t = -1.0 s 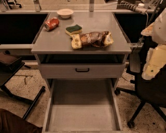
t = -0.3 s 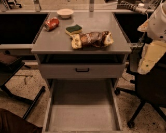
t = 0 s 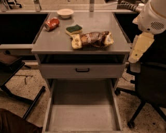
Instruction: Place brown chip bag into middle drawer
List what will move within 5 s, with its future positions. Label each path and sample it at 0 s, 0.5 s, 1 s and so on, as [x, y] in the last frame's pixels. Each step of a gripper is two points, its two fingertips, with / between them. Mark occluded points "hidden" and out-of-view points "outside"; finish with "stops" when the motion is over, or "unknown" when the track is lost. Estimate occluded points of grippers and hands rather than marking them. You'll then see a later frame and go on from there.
brown chip bag: [92, 40] [92, 40] [92, 40] [92, 40] [92, 40] [92, 40] [96, 38] [103, 37] [111, 39] [106, 55] [97, 68]
robot gripper with yellow fingers: [132, 61]/[133, 22] [120, 52]/[126, 18] [114, 49]/[121, 19] [104, 50]/[110, 25] [92, 48]/[98, 28] [88, 48]/[93, 33] [92, 43]/[95, 35] [98, 39]/[100, 35] [104, 41]/[105, 36] [99, 56]/[100, 51] [93, 70]/[94, 65]

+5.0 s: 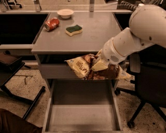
brown chip bag: [97, 68] [96, 72] [88, 90] [81, 105] [79, 105] [76, 104] [73, 100] [73, 102] [73, 104] stops
robot gripper with yellow fingers: [93, 70]/[94, 65] [91, 73]/[92, 68] [84, 92]/[84, 87] [77, 106]/[78, 102] [75, 106]/[76, 102] [73, 105]/[74, 102] [71, 101]/[71, 97] [70, 102]/[71, 99] [71, 104]/[72, 101] stops

